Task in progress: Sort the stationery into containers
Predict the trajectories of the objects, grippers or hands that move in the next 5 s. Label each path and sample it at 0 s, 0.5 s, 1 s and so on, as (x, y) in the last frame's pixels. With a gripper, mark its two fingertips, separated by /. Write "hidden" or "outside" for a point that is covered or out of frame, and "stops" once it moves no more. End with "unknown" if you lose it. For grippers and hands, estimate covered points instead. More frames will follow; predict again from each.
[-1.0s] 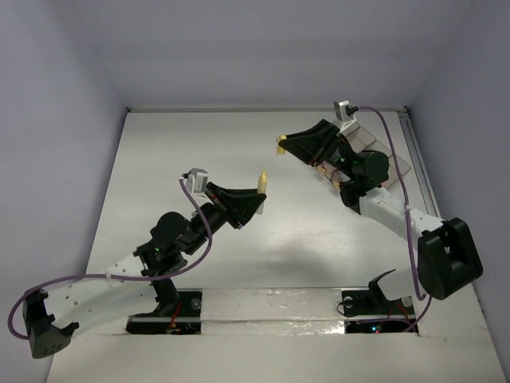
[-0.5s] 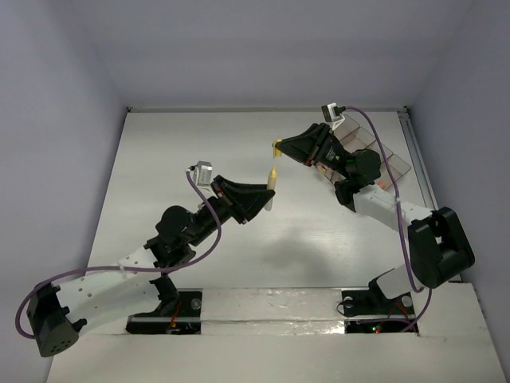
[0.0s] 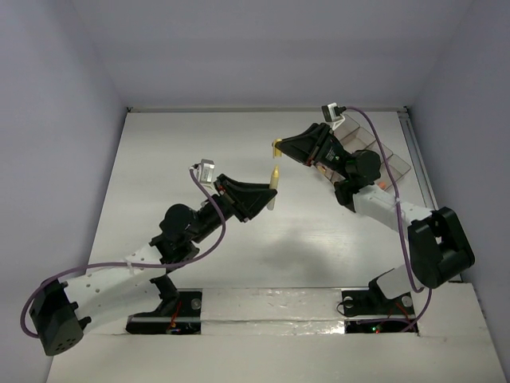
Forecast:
yellow highlighter cap: (277, 148) (277, 149) (276, 150) (275, 152) (273, 155) (272, 158) (271, 159) (271, 159) (272, 160) (273, 160) (276, 163)
robot's left gripper: (272, 185)/(274, 187) (272, 184)/(274, 186) (273, 182)/(275, 184) (273, 181)/(275, 183) (271, 178)/(273, 180) (269, 177)/(271, 179) (270, 177)/(271, 179) (268, 177)/(270, 179) (265, 178)/(267, 180) (270, 174)/(272, 177) (270, 175)/(272, 178)
robot's right gripper: (276, 142)/(273, 142) (276, 142)/(274, 142) (275, 144)/(273, 143) (274, 146)/(271, 145) (271, 150)/(269, 149) (271, 152)/(269, 151) (269, 158)/(267, 155) (268, 158)/(266, 155) (269, 163)/(268, 159) (269, 162)/(268, 157) (271, 165)/(271, 160)

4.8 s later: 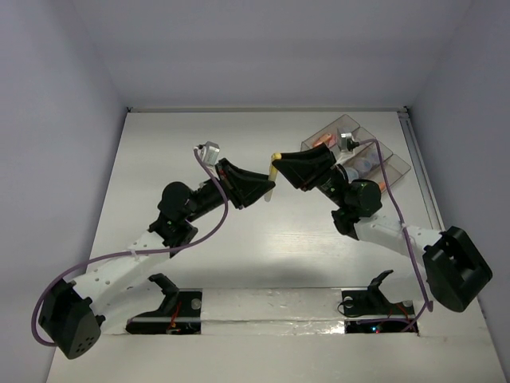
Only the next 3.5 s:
yellow highlighter body: (270, 181) (272, 180) (263, 197) (261, 201) (294, 171) (352, 169) (374, 184) (368, 190)
yellow highlighter cap: (275, 163) (277, 163) (269, 181) (268, 184) (301, 157) (361, 159) (384, 176) (377, 182)
robot's left gripper: (270, 175)/(272, 178) (272, 174)/(274, 177) (268, 173)/(270, 175) (247, 147)/(249, 152) (208, 159)/(222, 177) (198, 180)/(222, 187) (188, 187)/(216, 191) (187, 187)/(215, 191)
robot's right gripper: (271, 164)/(270, 159) (273, 165)/(273, 160) (274, 169)/(274, 165) (261, 186)/(261, 181) (296, 153)/(299, 151) (368, 151)/(374, 154) (388, 168)/(393, 173) (384, 162)/(399, 177)

